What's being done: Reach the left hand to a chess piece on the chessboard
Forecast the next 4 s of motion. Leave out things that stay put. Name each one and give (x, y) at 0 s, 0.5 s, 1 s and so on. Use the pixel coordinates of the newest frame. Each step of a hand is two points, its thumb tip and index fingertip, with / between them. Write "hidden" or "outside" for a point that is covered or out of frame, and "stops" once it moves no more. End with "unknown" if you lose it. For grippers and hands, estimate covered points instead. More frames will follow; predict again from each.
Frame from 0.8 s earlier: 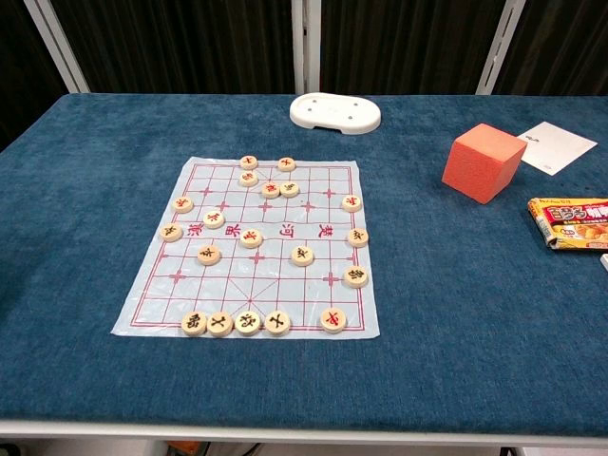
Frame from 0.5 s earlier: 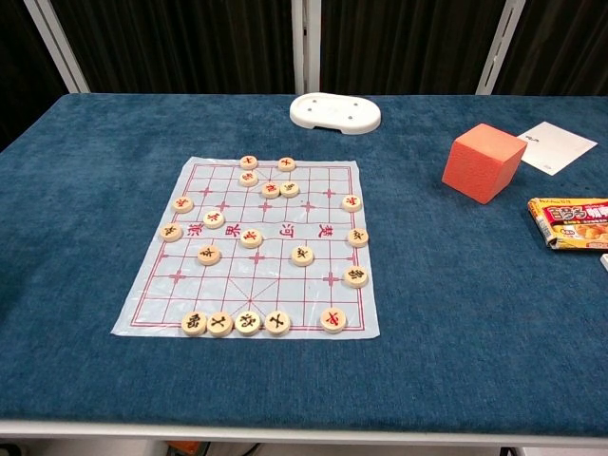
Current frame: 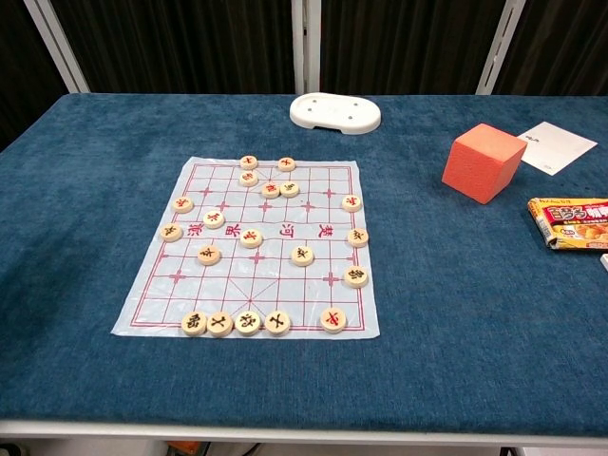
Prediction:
round wooden chess piece with black character: (171, 232) (171, 232) (171, 232) (171, 232) (170, 232) (171, 225) (176, 219) (181, 220) (183, 220)
left robot hand: outside (98, 202)/(135, 128) (143, 244)/(168, 196) (157, 248)/(176, 211) (164, 245)/(177, 220) (169, 236)/(180, 216) (173, 229)/(185, 210) (176, 228)/(190, 208) (177, 226)/(192, 205)

